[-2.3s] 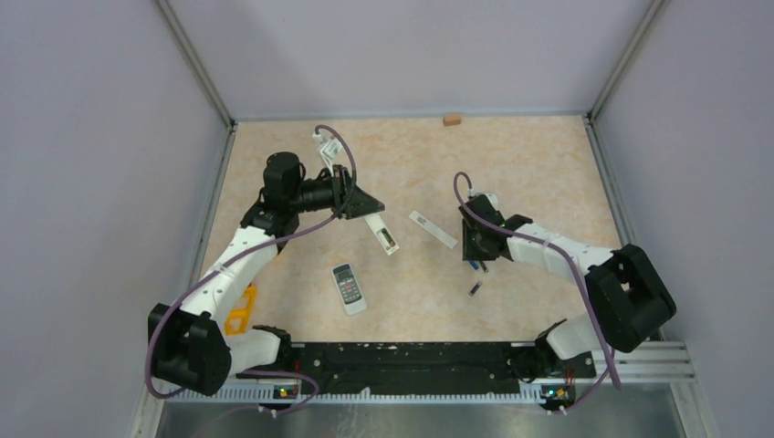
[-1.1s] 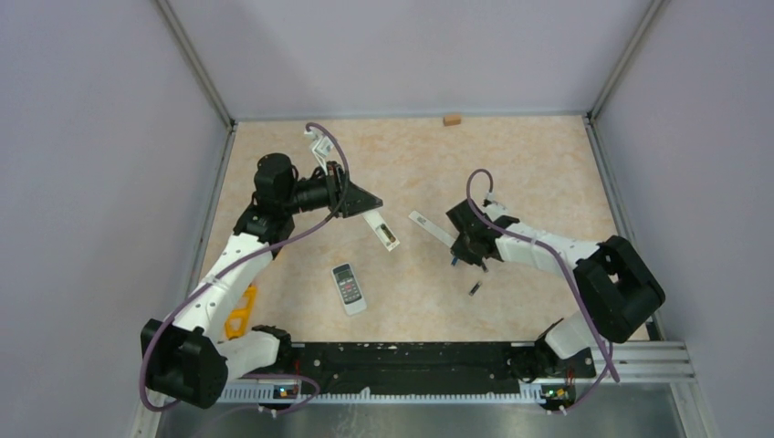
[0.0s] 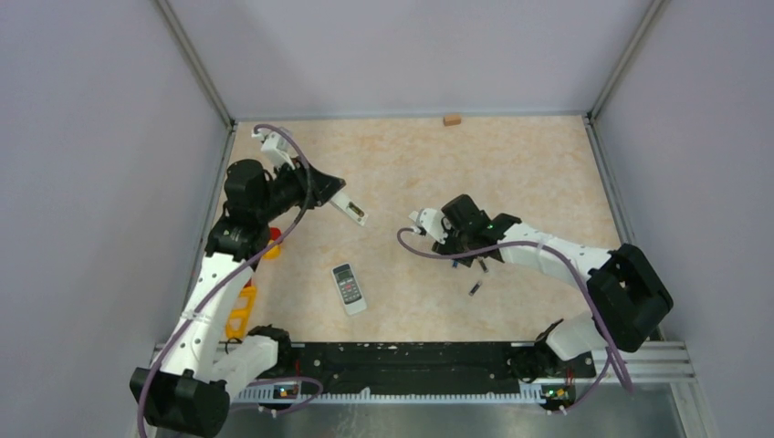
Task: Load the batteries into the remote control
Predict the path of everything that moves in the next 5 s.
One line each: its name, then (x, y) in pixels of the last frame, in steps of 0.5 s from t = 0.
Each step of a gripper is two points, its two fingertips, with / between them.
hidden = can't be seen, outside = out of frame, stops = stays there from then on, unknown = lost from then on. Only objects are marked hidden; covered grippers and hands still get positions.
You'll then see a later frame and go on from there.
white remote control body: (343, 205) (340, 205) (339, 203) (339, 203) (339, 203) (347, 205) (367, 210) (375, 210) stops
blue battery: (455, 263) hidden hidden hidden hidden hidden (385, 205) (382, 209) (380, 212) stops
robot's left gripper: (337, 181)/(343, 180) (331, 181)/(337, 180) (330, 180)/(335, 178) (329, 179)/(335, 178) (329, 179)/(334, 178) (332, 182)/(337, 181) (361, 186)/(365, 185) (372, 187)/(375, 185) stops
robot's right gripper: (458, 256)/(464, 242) (458, 264)/(460, 250) (454, 266)/(455, 252) (447, 262)/(447, 257) (445, 263)/(446, 258) (440, 258)/(440, 257) (401, 206)/(401, 206) (379, 213)/(380, 213) (381, 211)/(382, 210) (380, 217)/(381, 215) (379, 224)/(384, 216)

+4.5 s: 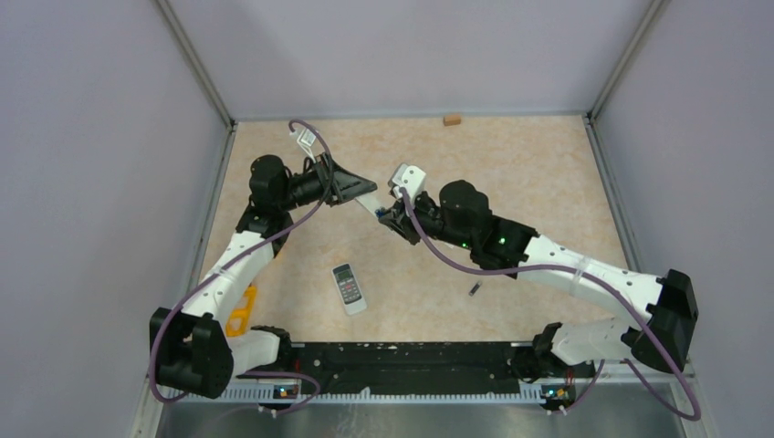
robot's right gripper: (380, 217)/(381, 215) (379, 224)/(384, 216) (383, 214)/(383, 213) (381, 205)/(381, 204) (382, 204)/(382, 203) (379, 206)/(383, 202) (375, 212)/(389, 197) (381, 200)/(405, 191) (373, 205)/(388, 213) (369, 203)/(381, 212) (366, 205)/(377, 215)

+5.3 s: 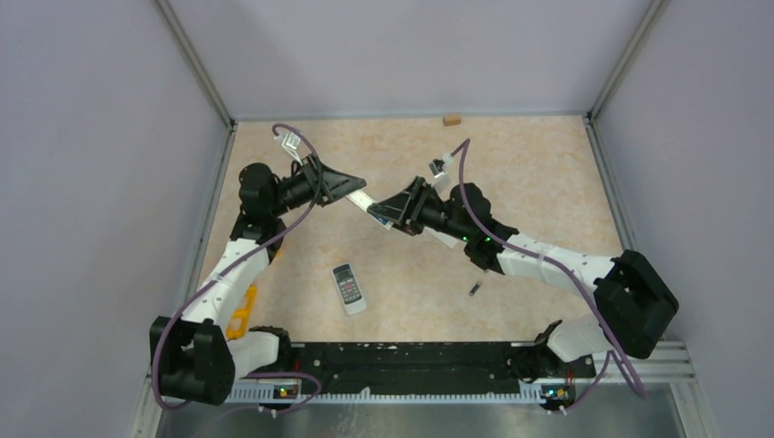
white remote control body: (370, 206) (378, 216) (387, 227) (399, 239) (417, 253) (413, 265) stops
blue battery: hidden hidden hidden (407, 246) (426, 260) (424, 272) stops
robot's left gripper: (364, 183)/(365, 181) (365, 184)/(367, 182) (363, 188)/(366, 185) (398, 232)/(402, 228) (416, 240)/(421, 237) (400, 251)/(412, 243) (382, 253)/(404, 237) (358, 249)/(380, 233) (370, 236)/(385, 223) (381, 231)/(394, 220) (386, 228)/(397, 218)
robot's right gripper: (369, 209)/(375, 216) (371, 207)/(380, 215) (402, 200)/(418, 198) (437, 221)/(460, 220) (437, 232)/(460, 229) (432, 232)/(453, 228) (425, 228)/(446, 222) (413, 223)/(427, 214) (416, 222)/(423, 217) (417, 224)/(422, 219) (415, 230)/(428, 217)

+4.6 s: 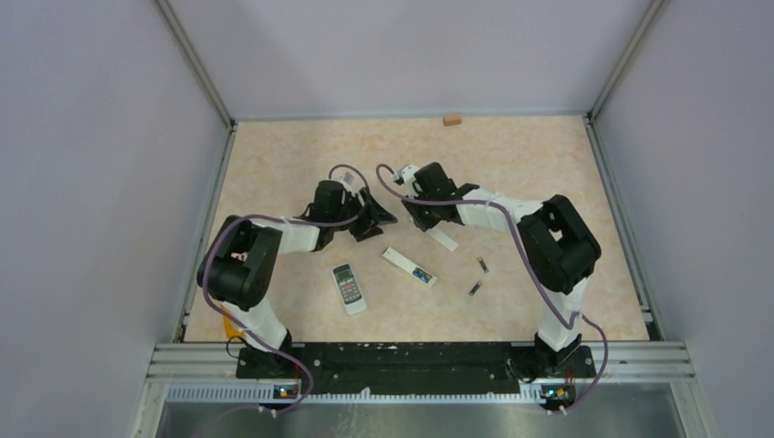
white battery cover: (434, 232) (434, 232) (434, 233) (433, 233) (432, 237) (429, 240) (426, 241) (422, 241) (417, 230) (412, 217) (411, 217)
robot's left gripper: (383, 229)/(395, 218) (386, 228)/(397, 217) (385, 226)/(396, 215) (387, 226)/(398, 216) (389, 227)/(399, 218) (394, 226)/(402, 218) (401, 227)/(407, 220) (405, 226)/(405, 226) (397, 207)/(397, 207) (393, 199)/(393, 199) (390, 199)/(390, 199)
robot's right gripper: (416, 224)/(421, 220) (415, 228)/(430, 214) (418, 229)/(429, 220) (414, 232)/(425, 222) (417, 230)/(422, 224) (413, 235)/(418, 230) (408, 232)/(413, 226) (403, 236)/(417, 222) (424, 218)/(445, 219) (425, 216)/(432, 223) (422, 219)/(426, 224)

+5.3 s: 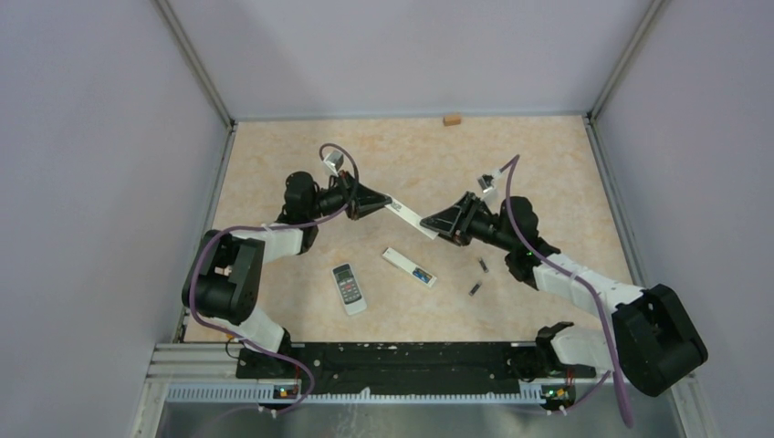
white battery cover: (411, 218) (410, 214) (409, 213) (407, 237) (406, 260) (410, 256) (409, 256) (410, 260) stops
robot's left gripper: (390, 198)/(390, 198) (389, 195)/(389, 195) (388, 196)/(388, 196) (369, 222)/(381, 208) (361, 240)/(375, 229) (366, 245)/(379, 235) (370, 244)/(381, 235) (374, 245)/(385, 237) (375, 249)/(385, 243) (379, 247)/(388, 241) (378, 254)/(388, 250)
robot's right gripper: (421, 221)/(425, 226) (419, 222)/(423, 228) (423, 222)/(424, 223) (419, 236)/(419, 236) (419, 266)/(419, 266) (420, 261)/(420, 261) (418, 261)/(419, 262) (421, 268)/(421, 268) (423, 274)/(423, 274) stops

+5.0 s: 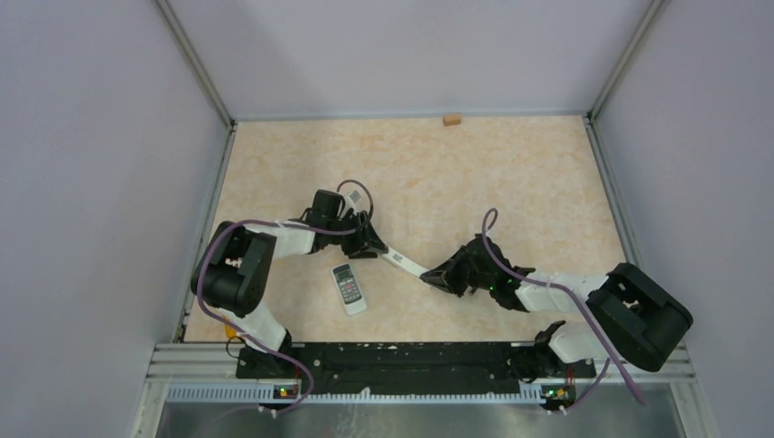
white remote control body: (409, 266) (410, 266) (410, 266) (410, 266) (409, 266) (405, 263) (403, 258) (401, 252) (396, 247) (391, 243) (391, 241)
white battery cover: (410, 265) (410, 265) (410, 265) (411, 266) (409, 265) (405, 262) (403, 257) (401, 251) (396, 246) (391, 242) (391, 241)
robot's left gripper: (378, 254)/(388, 250) (383, 256)/(390, 254) (382, 257)/(390, 254) (382, 257)/(390, 254) (382, 255)/(390, 252) (381, 251)/(390, 249) (372, 245)/(385, 244) (376, 240)/(380, 239) (373, 233)/(375, 233) (371, 230)/(372, 230) (369, 229)/(370, 228)
robot's right gripper: (424, 278)/(424, 278) (425, 279)/(425, 279) (427, 275)/(433, 284) (434, 279)/(442, 290) (430, 281)/(432, 284) (426, 280)/(428, 282) (427, 269)/(429, 271) (425, 262)/(426, 264) (418, 258)/(421, 260) (413, 254)/(419, 258) (410, 252)/(418, 257)

